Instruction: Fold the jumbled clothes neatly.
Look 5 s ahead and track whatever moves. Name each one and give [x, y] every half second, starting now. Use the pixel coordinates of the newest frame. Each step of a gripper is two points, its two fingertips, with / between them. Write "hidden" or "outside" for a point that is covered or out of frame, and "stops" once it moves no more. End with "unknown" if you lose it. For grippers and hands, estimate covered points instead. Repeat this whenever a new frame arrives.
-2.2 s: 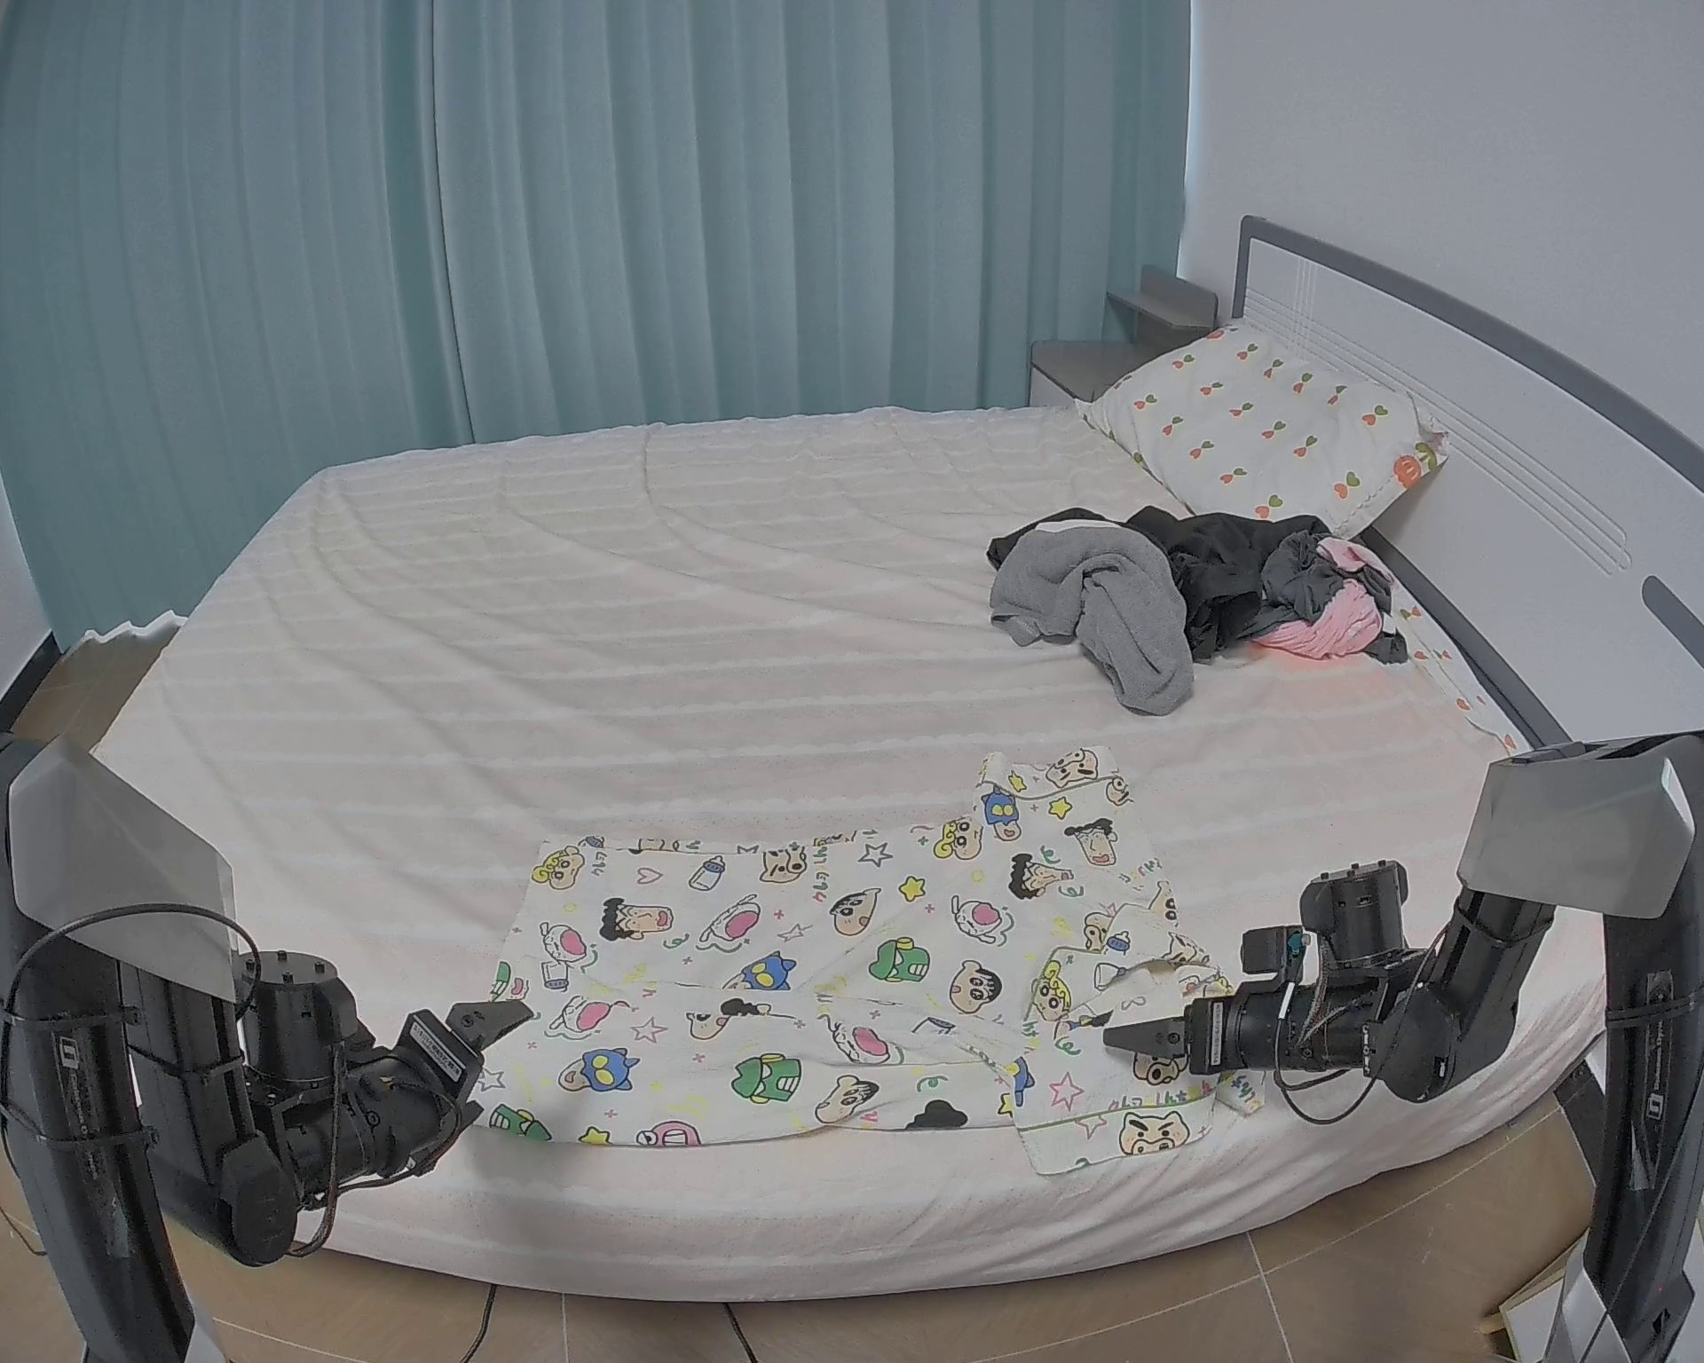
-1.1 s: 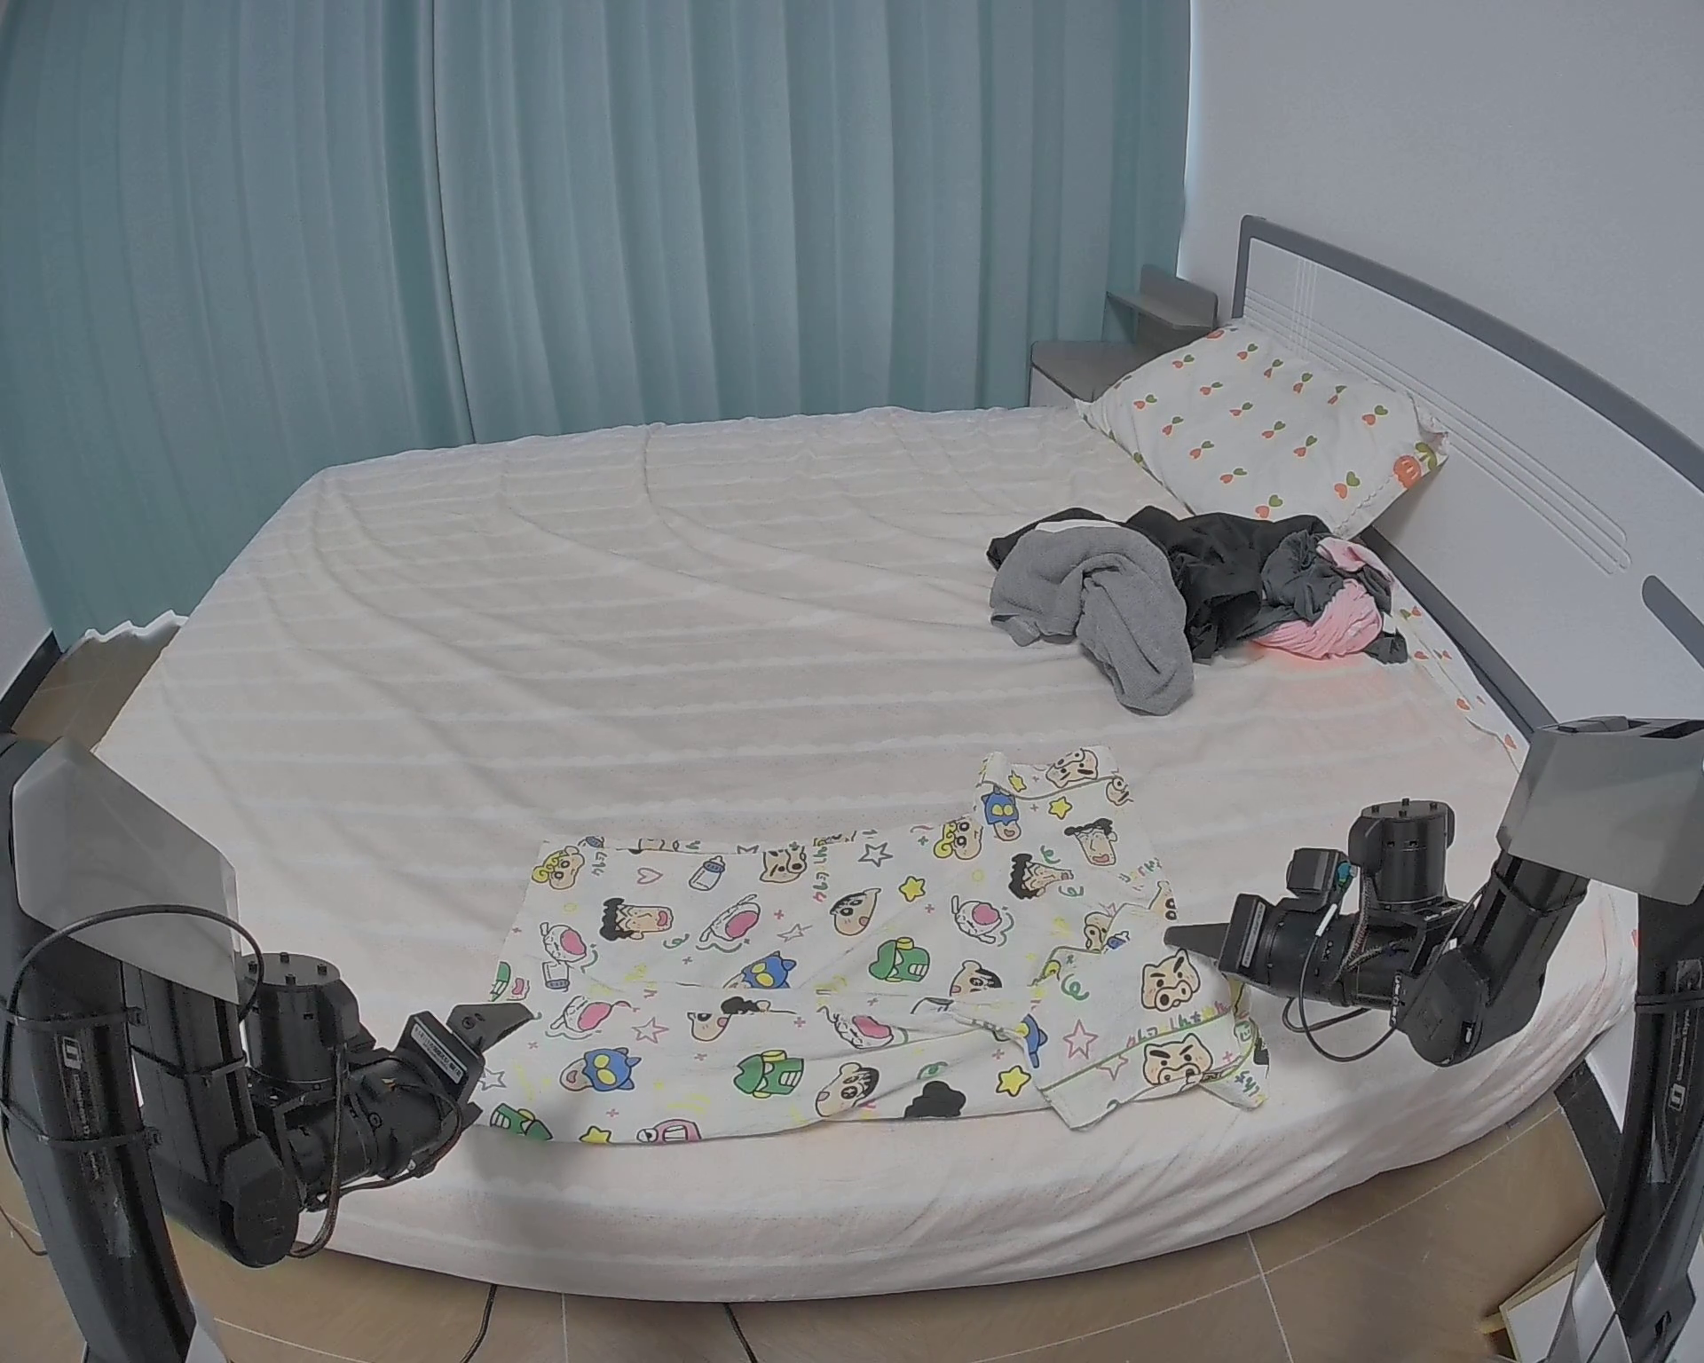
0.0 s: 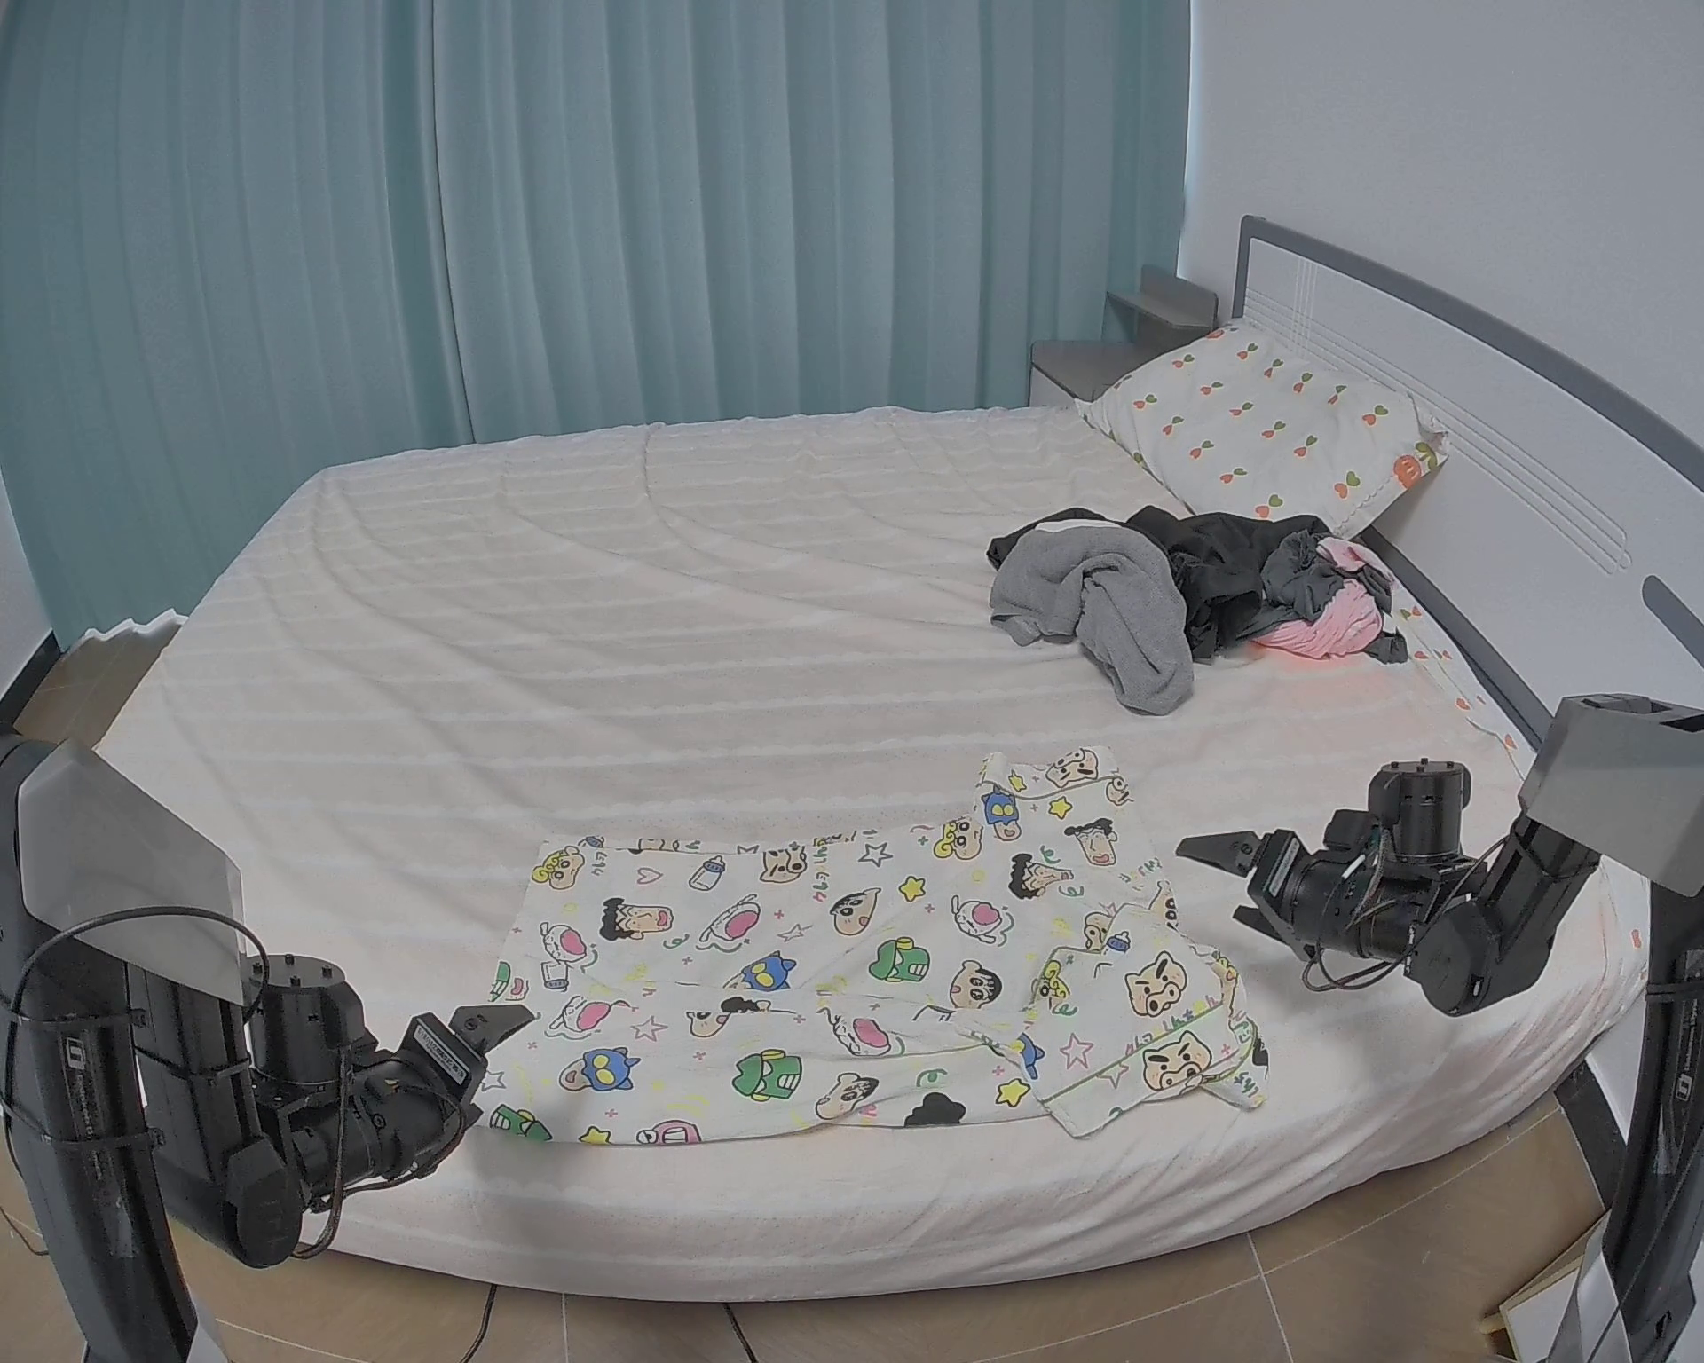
robot's left gripper: [477, 1109]/[527, 1019] [476, 1109]/[524, 1017] [470, 1104]/[516, 1012] [471, 1105]/[518, 1012] [471, 1105]/[518, 1013] [471, 1105]/[518, 1014] [472, 1106]/[519, 1014] [471, 1106]/[518, 1014] [471, 1106]/[518, 1015] [466, 1077]/[518, 990] [468, 1003]/[557, 961]
robot's right gripper: [1194, 839]/[1248, 903] [1041, 862]/[1116, 920] [910, 983]/[1007, 1029] [874, 1010]/[982, 1051] [861, 1018]/[974, 1050] [881, 953]/[994, 978] [868, 990]/[986, 1011] [940, 984]/[1052, 1012] [924, 1034]/[1035, 1053] [1026, 1003]/[1133, 1031] [1113, 961]/[1203, 1001]

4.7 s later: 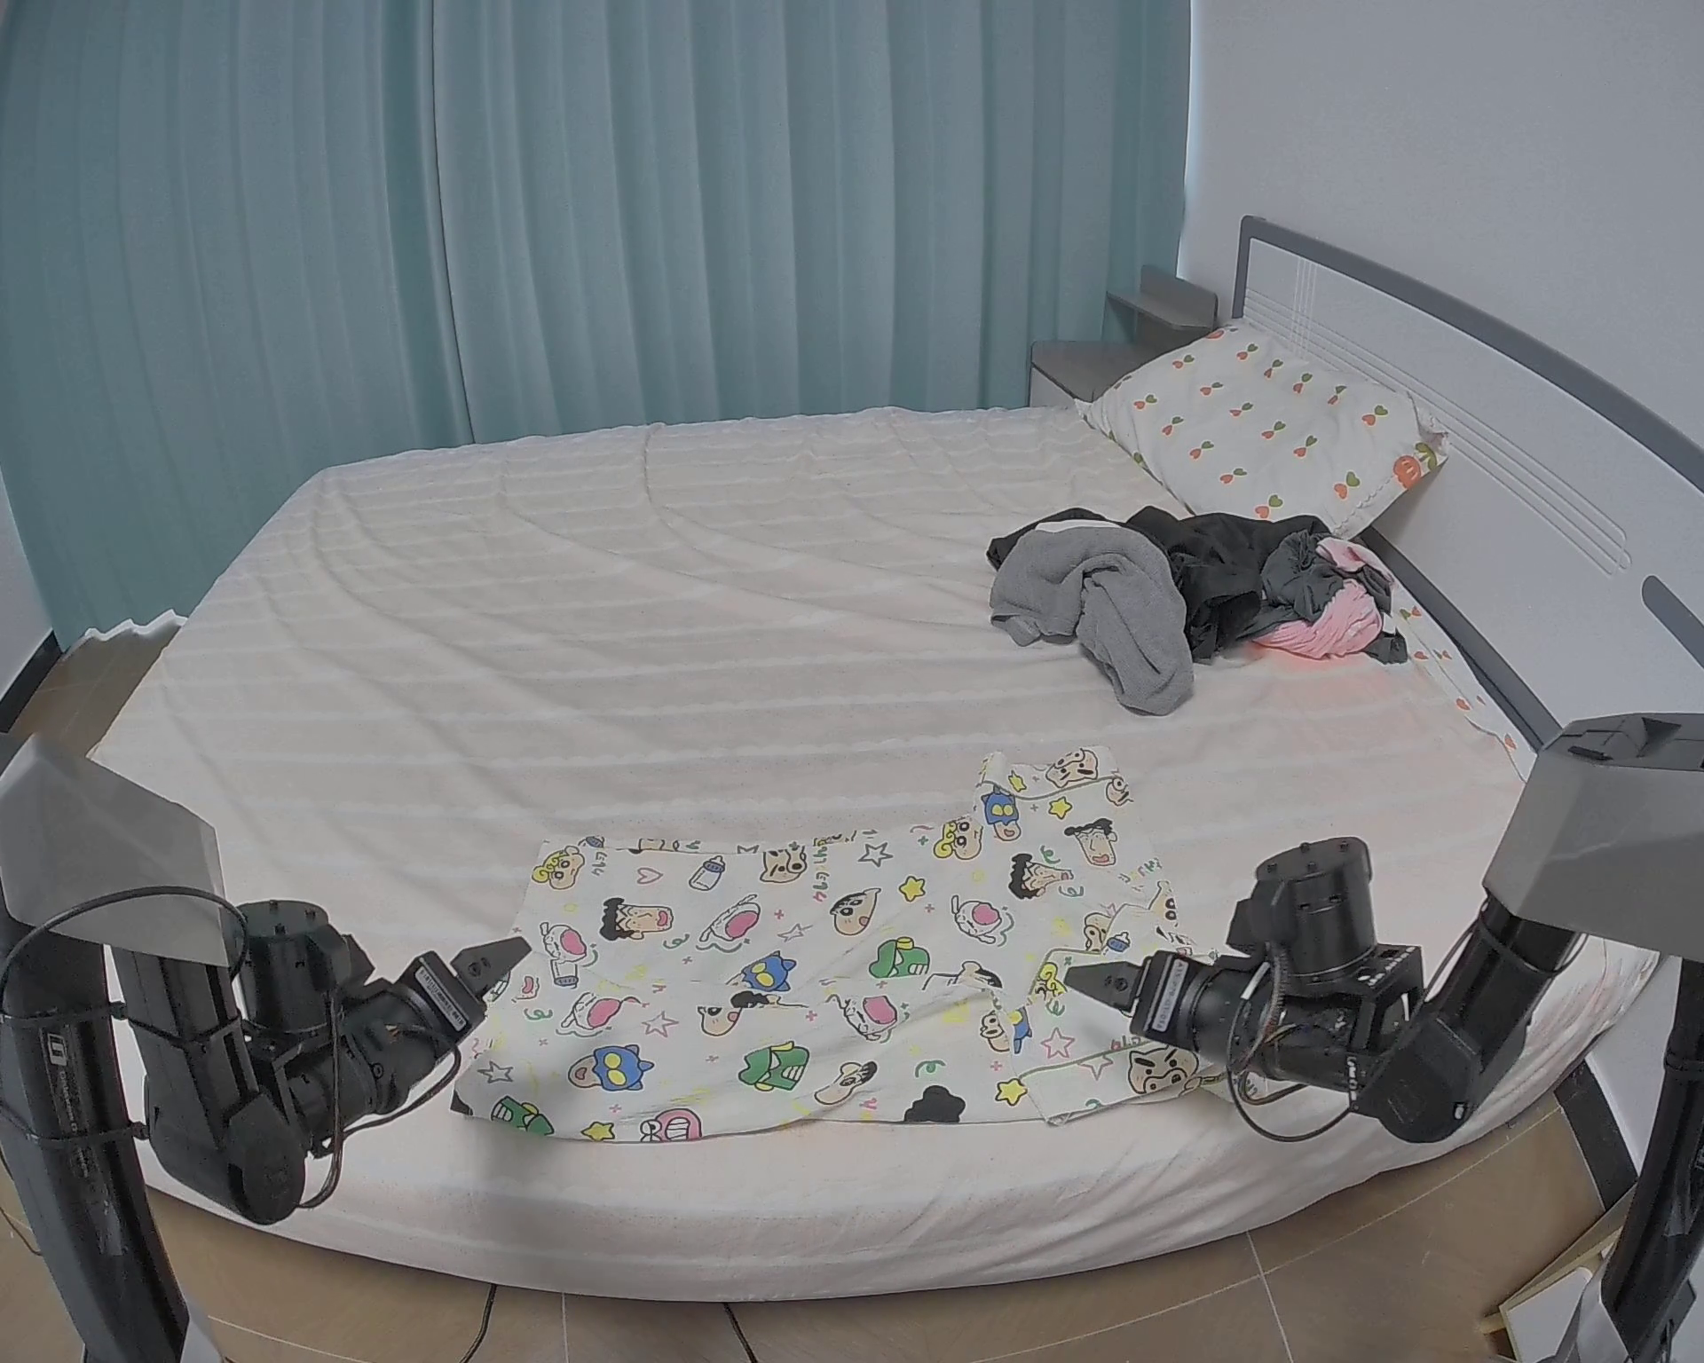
robot's left gripper: [455, 1004]/[527, 942] [478, 987]/[571, 970] [497, 977]/[588, 977] [520, 999]/[612, 1002] [553, 1011]/[557, 1011] [535, 1019]/[539, 1019] [515, 1023]/[519, 1023] [510, 1031]/[518, 1031] [475, 1031]/[571, 1031] [481, 1004]/[576, 1003] [526, 1022]/[535, 1022]
robot's right gripper: [1082, 966]/[1180, 1003] [1120, 970]/[1205, 1010] [1127, 999]/[1207, 1040] [1126, 1002]/[1205, 1046] [1124, 1005]/[1203, 1048] [1123, 1012]/[1201, 1054] stops

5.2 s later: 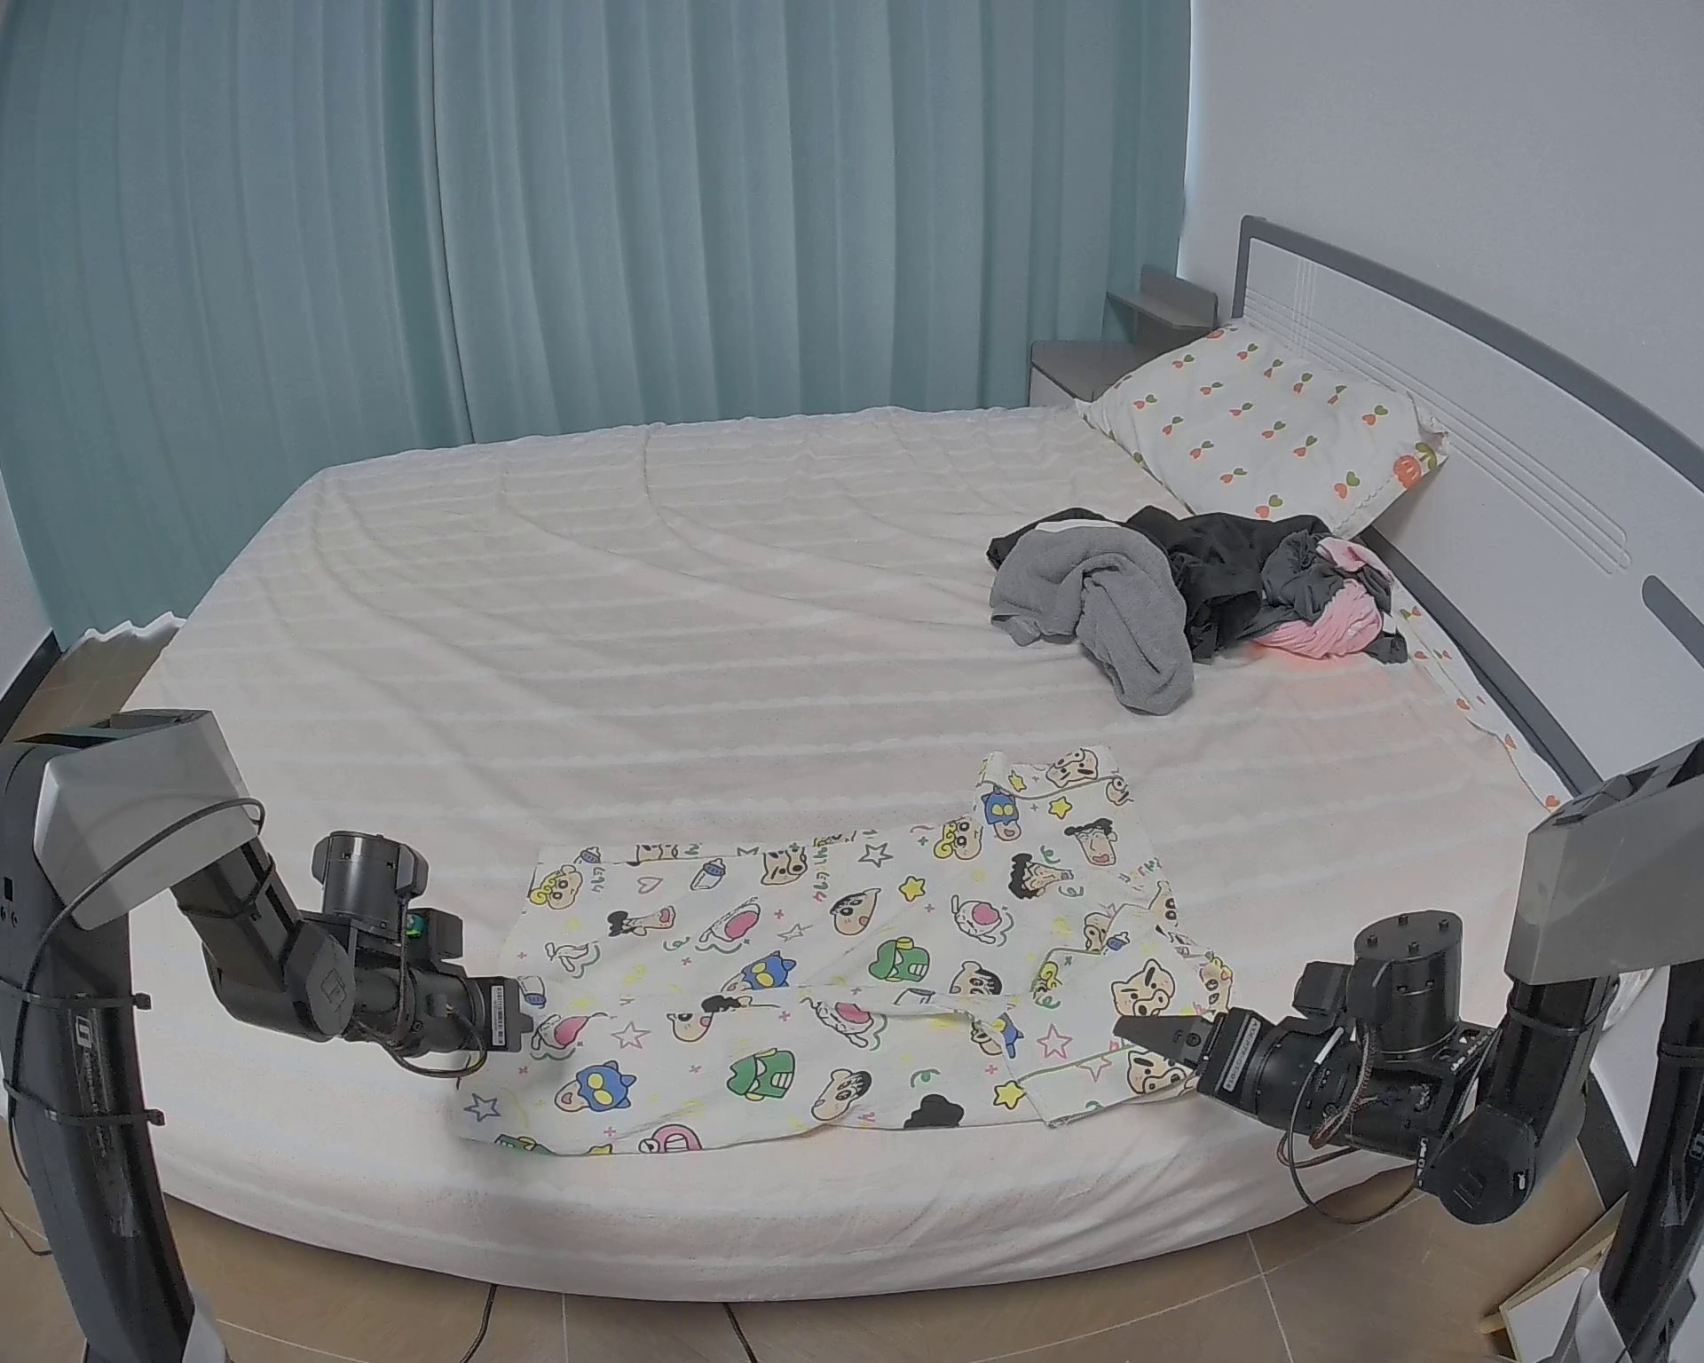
robot's left gripper: [523, 1027]/[528, 1027] [510, 1027]/[514, 1027] [463, 1038]/[557, 1037] [466, 1035]/[558, 1034] [497, 1033]/[501, 1033] [487, 1061]/[491, 1061] [466, 1048]/[471, 1048] [484, 1049]/[489, 1049] [492, 1044]/[496, 1044] stops
robot's right gripper: [1123, 1024]/[1202, 1066] [1123, 1024]/[1201, 1067] [1121, 1027]/[1200, 1069] [1121, 1028]/[1200, 1070] [1121, 1028]/[1200, 1070] [1121, 1032]/[1200, 1073] [1121, 1033]/[1200, 1075] [1127, 1024]/[1206, 1066] [1150, 976]/[1237, 1006] [1121, 927]/[1194, 919] [1075, 975]/[1136, 962]

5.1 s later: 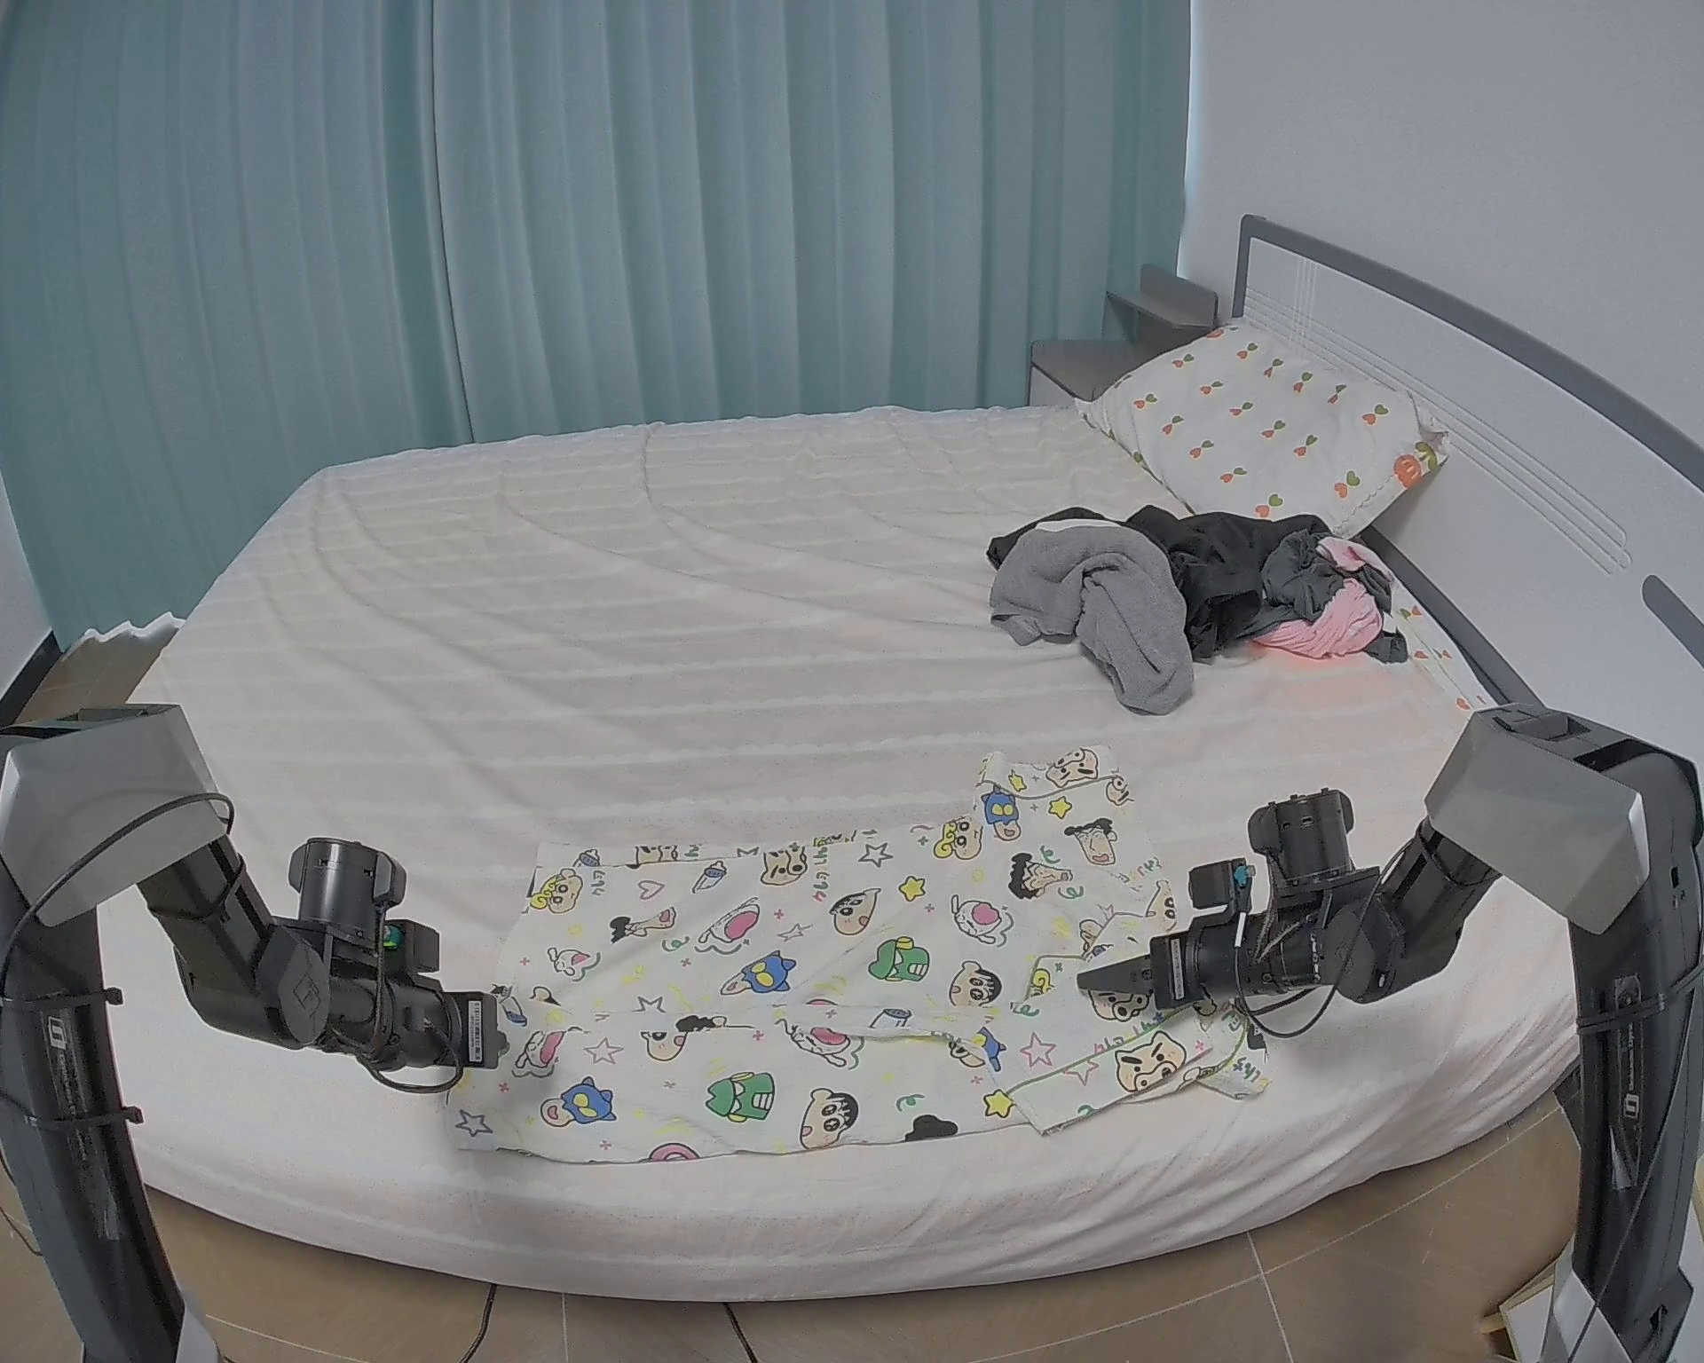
white cartoon-print shirt: [849, 985] [853, 979] [854, 978] [853, 978] [852, 979] [852, 981] [852, 984] [852, 1017] [856, 1049] [913, 1054] [948, 1087]
robot's left gripper: [497, 1044]/[501, 1044] [495, 1050]/[500, 1050] [496, 1040]/[500, 1040] [481, 1030]/[485, 1029] [443, 1034]/[530, 1017] [408, 1023]/[488, 965] [374, 1013]/[443, 933] [353, 1000]/[420, 918] [357, 995]/[424, 911] [360, 1007]/[428, 925] [398, 1027]/[472, 951]
robot's right gripper: [1088, 977]/[1124, 968] [1133, 948]/[1136, 947] [1123, 949]/[1136, 947] [1123, 954]/[1197, 947] [1130, 942]/[1207, 936] [1146, 903]/[1222, 918] [1127, 924]/[1202, 947] [1134, 940]/[1212, 965] stops

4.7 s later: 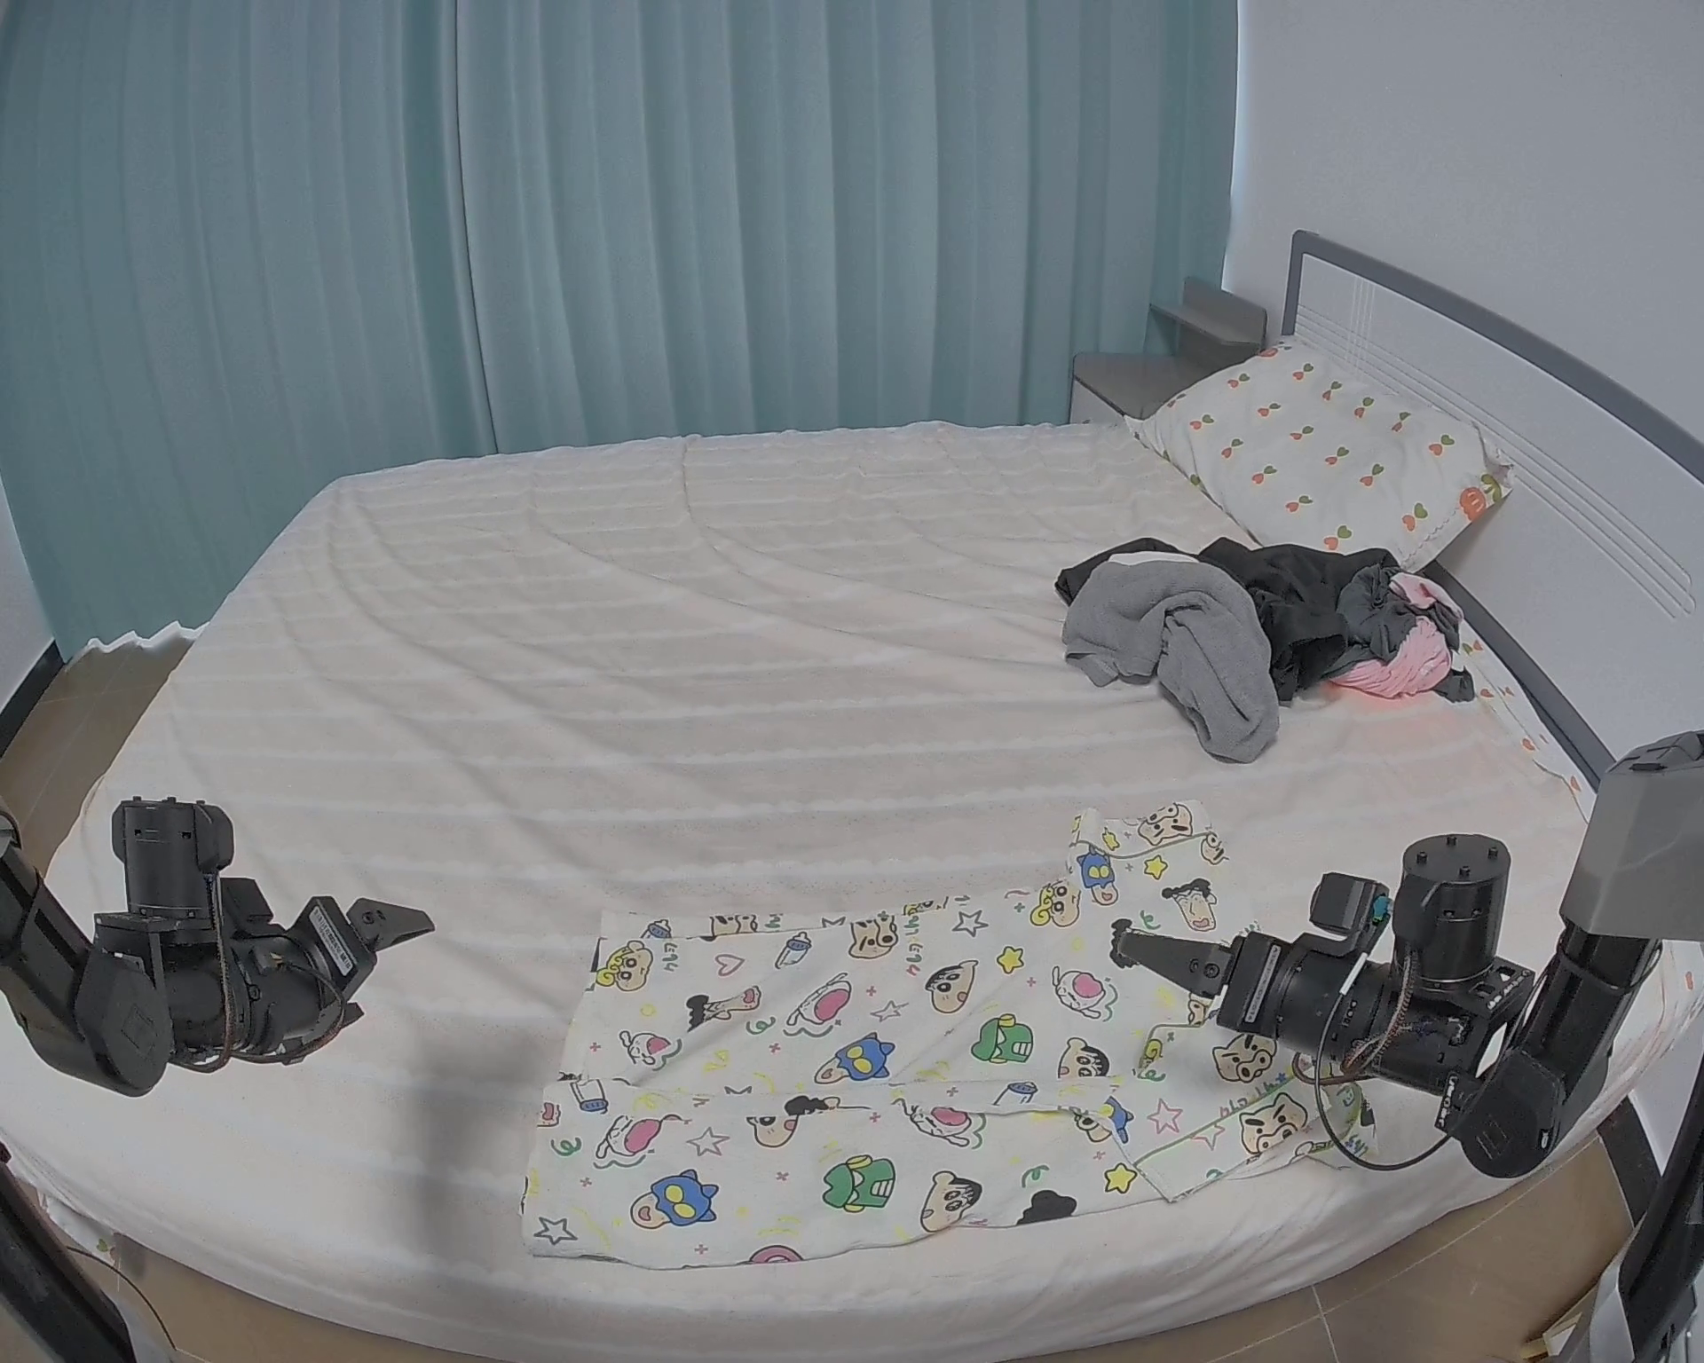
white cartoon-print shirt: [945, 1057] [950, 1107] [953, 1115] [953, 1115] [953, 1115] [953, 1115] [951, 1114] [947, 1109] stops
robot's left gripper: [367, 1013]/[436, 933] [428, 1021]/[506, 950] [492, 990]/[580, 939] [568, 987]/[658, 945] [591, 1007]/[684, 969] [639, 984]/[647, 981] [622, 967]/[626, 965] [604, 930]/[608, 928] stops
robot's right gripper: [1132, 937]/[1210, 962] [1130, 934]/[1209, 959] [1139, 900]/[1217, 933] [1143, 891]/[1220, 923] [1140, 906]/[1217, 938] [1139, 907]/[1216, 939] [1140, 913]/[1217, 944] [1147, 905]/[1224, 940] [1157, 882]/[1235, 915] [1179, 871]/[1256, 904] [1157, 895]/[1226, 926]

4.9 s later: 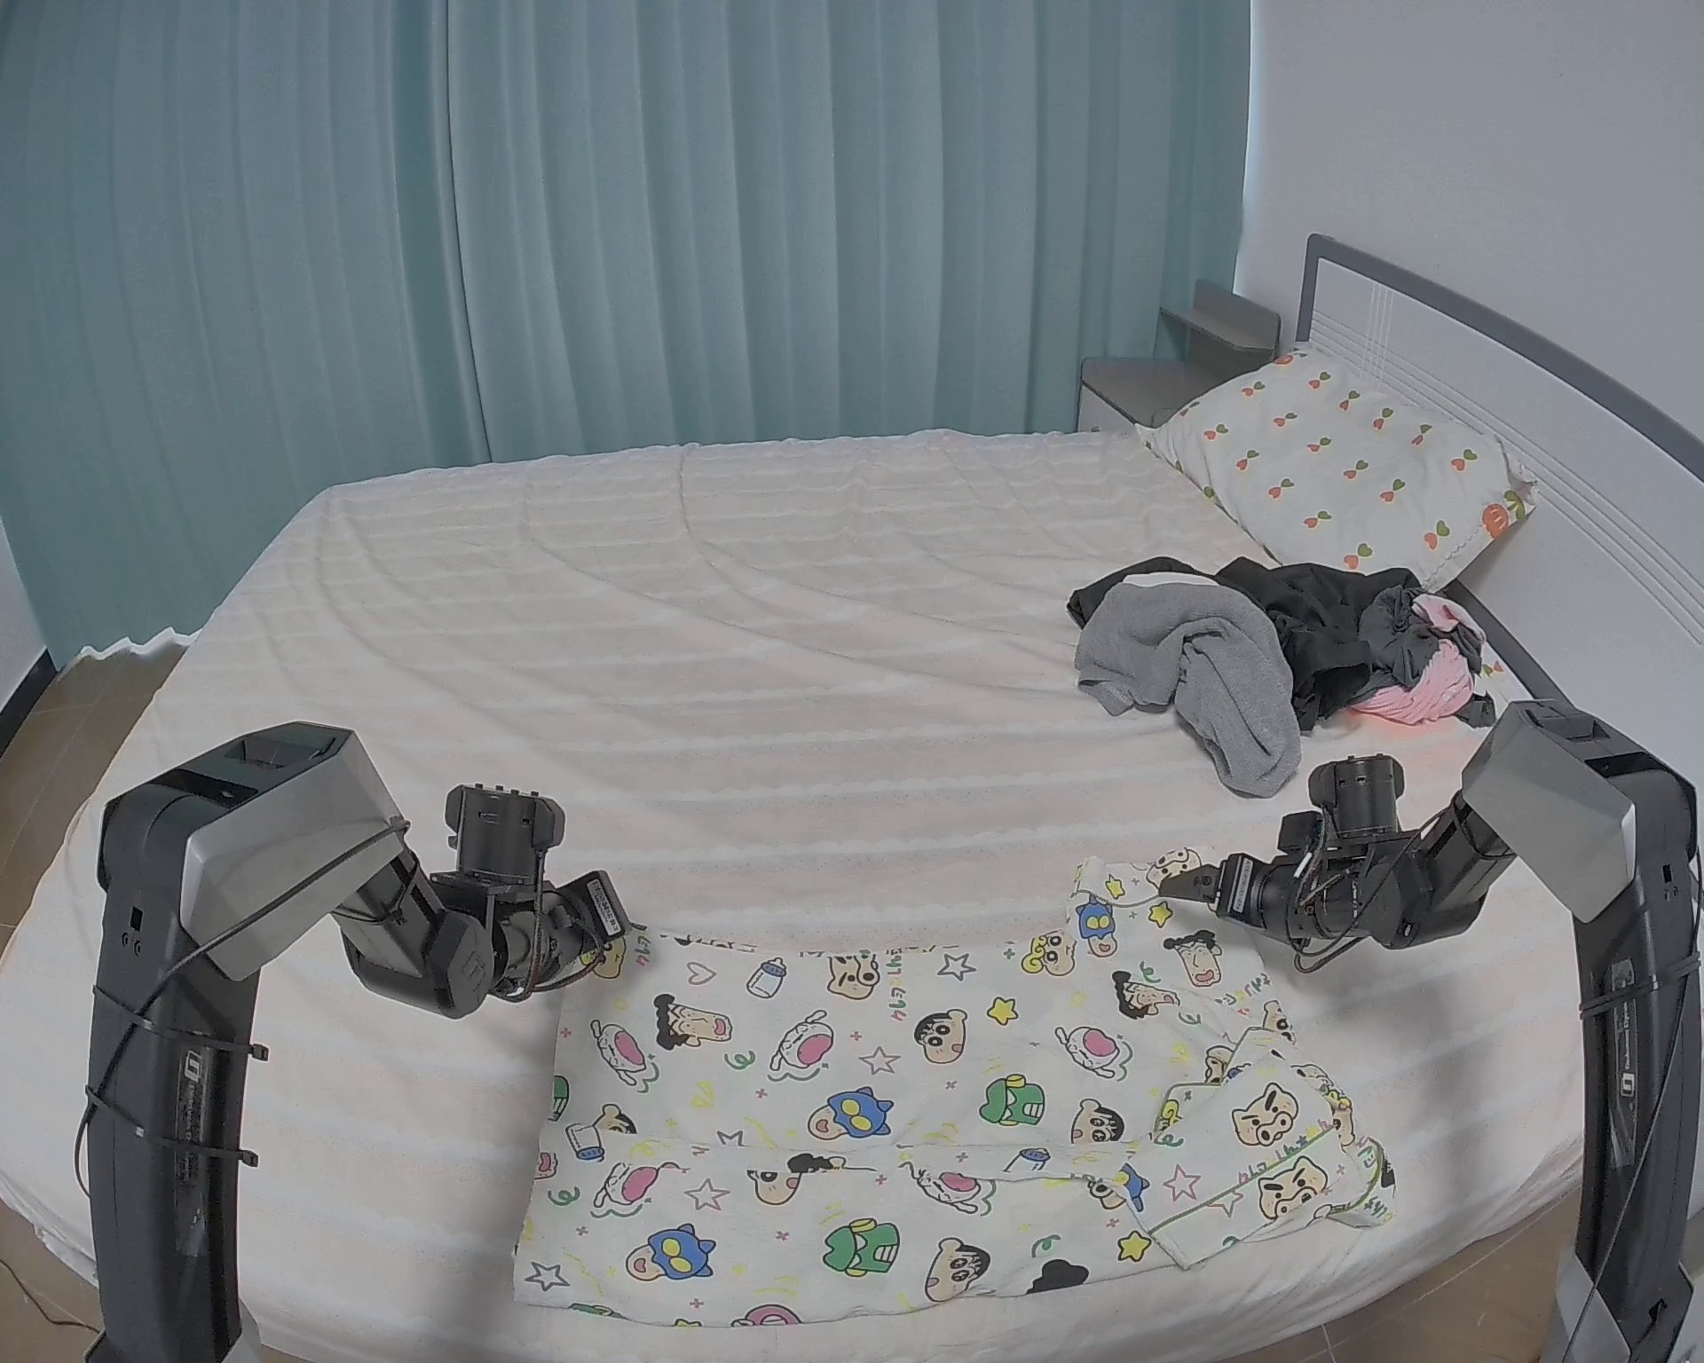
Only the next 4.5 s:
white cartoon-print shirt: [940, 1105] [940, 1105] [940, 1101] [940, 1098] [941, 1111] [943, 1133] [945, 1156] [947, 1171] stops
robot's left gripper: [594, 921]/[598, 919] [594, 923]/[598, 921] [587, 926]/[591, 925] [576, 904]/[581, 902] [562, 918]/[566, 916] [551, 960]/[555, 958] [549, 1071]/[554, 1070] [542, 1169]/[546, 1169] [534, 1212]/[539, 1212] [526, 1199]/[551, 1203]
robot's right gripper: [1161, 892]/[1232, 922] [1174, 900]/[1185, 906] [1198, 878]/[1200, 879] [1215, 870]/[1217, 871] [1220, 891]/[1222, 892] [1240, 920]/[1242, 920] [1245, 986]/[1247, 986] [1254, 1056]/[1257, 1056] [1269, 1084]/[1272, 1083] [1279, 1108]/[1286, 1105]

